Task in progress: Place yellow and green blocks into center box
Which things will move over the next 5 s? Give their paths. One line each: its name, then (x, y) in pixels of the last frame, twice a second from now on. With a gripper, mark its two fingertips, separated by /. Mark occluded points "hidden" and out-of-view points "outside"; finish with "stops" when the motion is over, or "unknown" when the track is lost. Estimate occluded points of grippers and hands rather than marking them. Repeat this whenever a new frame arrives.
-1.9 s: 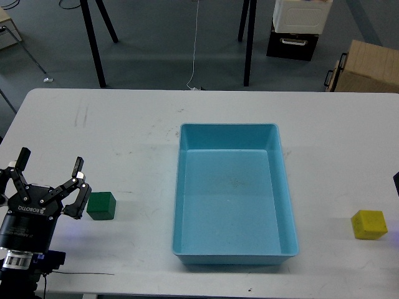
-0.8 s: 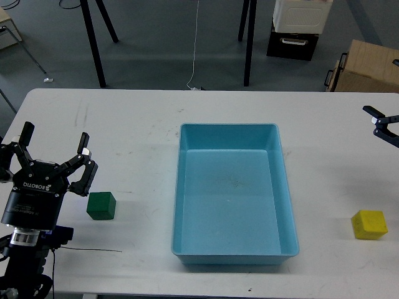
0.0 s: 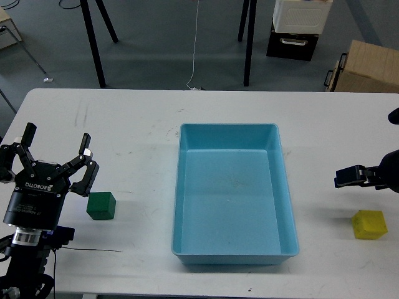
yellow block: (369, 225) (369, 225) (369, 225) (364, 225) (331, 171) (267, 160) (213, 187) (209, 191) stops
robot's left gripper: (39, 123)/(90, 134) (40, 125)/(90, 136) (51, 126)/(101, 140) (53, 130)/(102, 143) (54, 132)/(102, 144) (55, 132)/(102, 145) (56, 135)/(103, 147) (57, 133)/(104, 146) (58, 128)/(105, 141) (74, 122)/(120, 138) (71, 120)/(118, 135)
robot's right gripper: (322, 176)/(358, 180) (363, 219)/outside (353, 227)/(391, 229) (349, 230)/(359, 231) (341, 205)/(341, 205) (236, 156)/(236, 156) (197, 196)/(228, 186) (211, 130)/(244, 130) outside/(306, 1) outside outside

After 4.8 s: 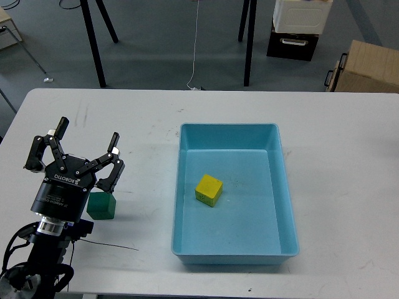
green block: (101, 206) (101, 206) (101, 206) (101, 206) (101, 206) (101, 206) (101, 206) (101, 206) (101, 206) (99, 197) (116, 151)
robot's left gripper: (72, 118)/(119, 134) (67, 118)/(115, 133) (68, 116)/(115, 131) outside/(53, 90) outside/(45, 42) (142, 94)/(114, 113) (97, 173)/(61, 167) (105, 191)/(71, 185) (113, 194)/(79, 187) (93, 192)/(91, 192) (113, 143)/(113, 143)
robot's right gripper: outside outside outside/(391, 163) outside/(397, 161) outside/(385, 165) outside/(381, 160) outside/(377, 160) outside/(377, 162) stops

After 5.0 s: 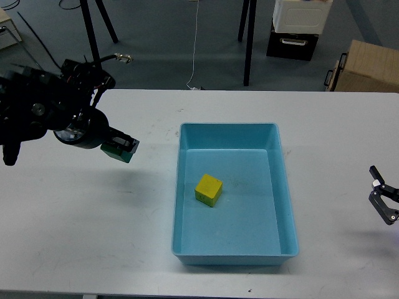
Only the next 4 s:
green block: (118, 148) (186, 165) (221, 180) (232, 194) (243, 208) stops
robot's left gripper: (116, 140)/(116, 140) (214, 133)/(214, 133) (231, 170)/(213, 158) (233, 165)/(204, 147) (214, 9)/(189, 35) outside (11, 106)/(61, 126) (26, 167)/(74, 176) unknown
robot's right gripper: outside/(377, 165) outside/(382, 164) outside/(381, 163) outside/(381, 164) outside/(378, 157) outside/(382, 138) outside/(382, 160) outside/(365, 188) unknown

